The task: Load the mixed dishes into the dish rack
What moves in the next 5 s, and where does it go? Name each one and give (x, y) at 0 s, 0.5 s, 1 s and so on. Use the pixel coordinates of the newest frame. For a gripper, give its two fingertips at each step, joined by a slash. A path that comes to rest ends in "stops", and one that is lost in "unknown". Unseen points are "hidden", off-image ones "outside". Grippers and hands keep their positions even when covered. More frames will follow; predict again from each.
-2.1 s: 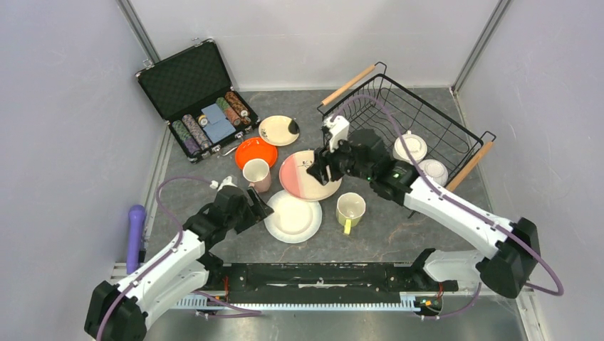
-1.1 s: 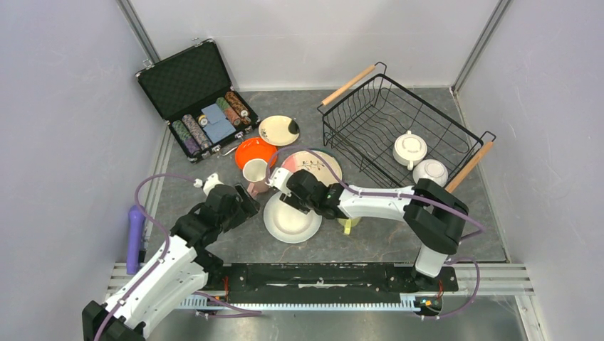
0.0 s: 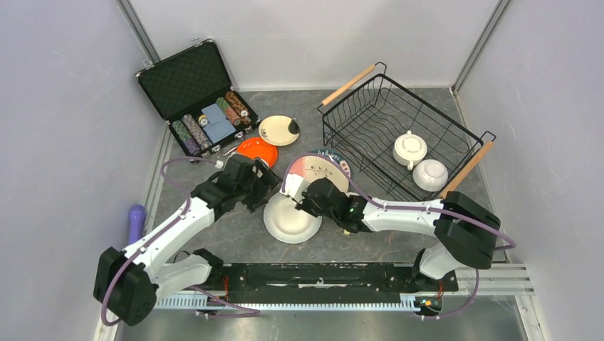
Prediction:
pink and cream plate: (316, 180) (315, 181) (313, 179) (308, 175) (302, 175) (298, 176) (306, 176) (314, 174) (321, 177) (328, 180) (360, 131)
robot's left gripper: (268, 200)/(284, 182) (284, 197)/(298, 182) (296, 181)/(296, 181) (285, 181)/(285, 181) (257, 166)/(258, 166) (271, 171)/(271, 171) (278, 163)/(278, 163) (284, 165)/(284, 165) (282, 163)/(283, 163) (277, 150)/(287, 161) (269, 149)/(283, 159)
robot's right gripper: (302, 197)/(302, 197) (300, 197)/(300, 197) (301, 194)/(301, 194) (290, 179)/(303, 162) (309, 157)/(329, 142) (322, 158)/(338, 142) (326, 173)/(334, 157) (329, 172)/(329, 163) (335, 169)/(335, 165) (337, 165)/(337, 163) (357, 99)/(360, 97)

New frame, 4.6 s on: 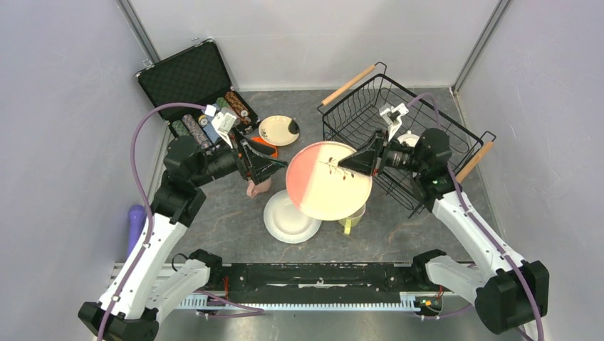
pink and cream plate: (328, 181) (364, 126) (391, 104) (400, 103) (393, 100) (394, 102) (398, 105) stops
robot's left gripper: (276, 149)/(287, 161) (269, 149)/(283, 160) (271, 157)/(285, 167) (281, 155)/(295, 162) (285, 156)/(298, 163) (287, 158)/(300, 164) (288, 159)/(301, 164) (288, 159)/(301, 165) (272, 171)/(289, 174) (263, 214)/(285, 213) (257, 232)/(276, 224)
robot's right gripper: (339, 161)/(340, 159) (366, 90)/(369, 89) (405, 99)/(409, 97) (400, 92)/(403, 90) (398, 87)/(401, 85) (398, 91)/(400, 89) (401, 88)/(411, 80) (408, 79)/(425, 70) (370, 71)/(389, 61) (335, 164)/(352, 153) (338, 176)/(355, 165)

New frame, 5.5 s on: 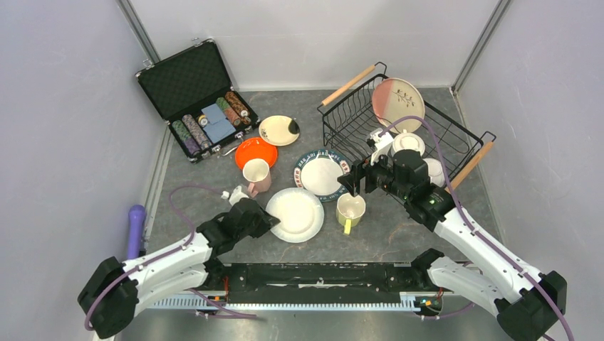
plain white plate: (294, 215) (294, 210) (299, 208) (305, 207) (310, 174) (350, 116) (383, 105) (386, 109) stops
robot's left gripper: (275, 222)/(277, 221) (271, 213)/(271, 213) (281, 206)/(281, 206) (284, 205)/(284, 205) (274, 188)/(291, 195) (272, 188)/(291, 195) (290, 188)/(307, 196) (298, 190)/(314, 198) stops
robot's right gripper: (338, 178)/(355, 167) (330, 185)/(343, 172) (321, 195)/(328, 184) (321, 193)/(321, 193) (326, 164)/(326, 164) (383, 91)/(383, 91) (394, 101)/(394, 101) (395, 105)/(395, 105) (399, 103)/(403, 100) (397, 94)/(407, 89) (384, 90)/(402, 80)

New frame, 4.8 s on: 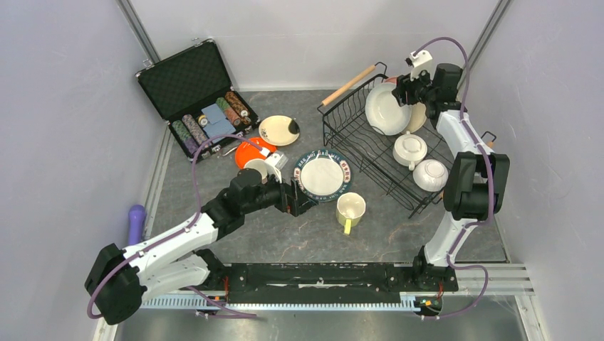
green-rimmed plate with lettering: (322, 175) (322, 175) (322, 175) (323, 174) (326, 171) (317, 174) (293, 161) (284, 161) (292, 166) (293, 162) (343, 106)
robot's left gripper: (301, 192)/(317, 201) (289, 196)/(309, 195) (293, 212)/(310, 200) (310, 200)/(318, 189) (314, 187)/(314, 187) (301, 187)/(301, 187) (272, 170)/(272, 170) (256, 169)/(256, 169) (263, 173)/(263, 173) (257, 168)/(272, 171) (246, 166)/(268, 172)
robot's right gripper: (393, 92)/(407, 84) (356, 89)/(376, 76) (356, 116)/(376, 106) (361, 120)/(381, 108) (360, 120)/(378, 108) (359, 121)/(377, 109) (343, 133)/(357, 122) (328, 151)/(334, 138) (318, 154)/(324, 144) (320, 148)/(320, 148) (366, 82)/(366, 82)

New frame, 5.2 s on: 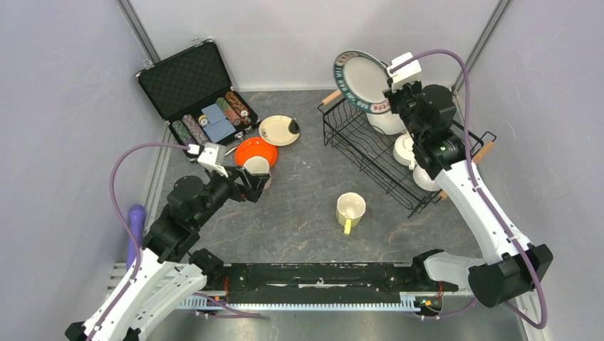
green-rimmed plate with lettering: (364, 82) (388, 110) (384, 112) stops
pink mug: (257, 173) (257, 173) (257, 173) (257, 173) (257, 173) (257, 173) (257, 173) (258, 174) (264, 175) (283, 164) (301, 145)
robot's left gripper: (246, 168)/(269, 173) (248, 163)/(272, 170) (250, 161)/(274, 168) (252, 161)/(275, 168) (252, 161)/(275, 168) (254, 159)/(278, 163) (229, 154)/(250, 146) (234, 167)/(248, 162) (251, 177)/(251, 177) (270, 161)/(270, 161) (286, 139)/(286, 139)
robot's right gripper: (393, 79)/(393, 79) (408, 103)/(408, 103) (402, 104)/(402, 104) (402, 106)/(402, 106) (397, 110)/(409, 102) (393, 91)/(417, 83) (361, 114)/(383, 103) (361, 122)/(383, 111) (359, 127)/(380, 116) (347, 144)/(363, 132) (331, 159)/(334, 147)

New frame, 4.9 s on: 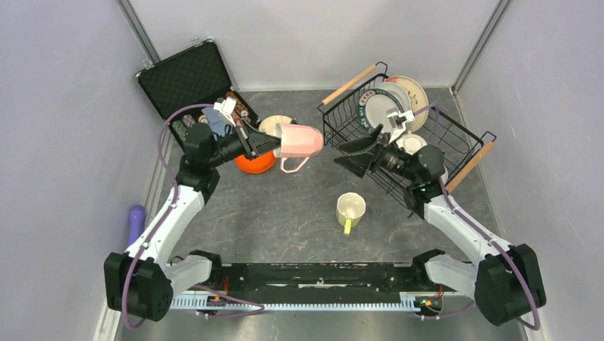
pink mug: (299, 144) (310, 150) (313, 155) (313, 156) (341, 128) (375, 101) (393, 143) (411, 185) (411, 187) (407, 190) (403, 192)
robot's left gripper: (284, 141)/(284, 141) (296, 143)/(296, 143) (302, 149)/(302, 149) (302, 148)/(303, 148) (281, 142)/(285, 140) (266, 158)/(276, 158) (274, 168)/(285, 171) (276, 171)/(287, 174) stops
robot's right gripper: (334, 157)/(339, 146) (323, 156)/(320, 146) (316, 157)/(313, 148) (315, 157)/(312, 149) (332, 137)/(330, 132) (375, 101)/(397, 101) (396, 161)/(420, 157) (400, 179)/(424, 175) (399, 182)/(422, 177) (396, 184)/(419, 178) (394, 189)/(415, 183)

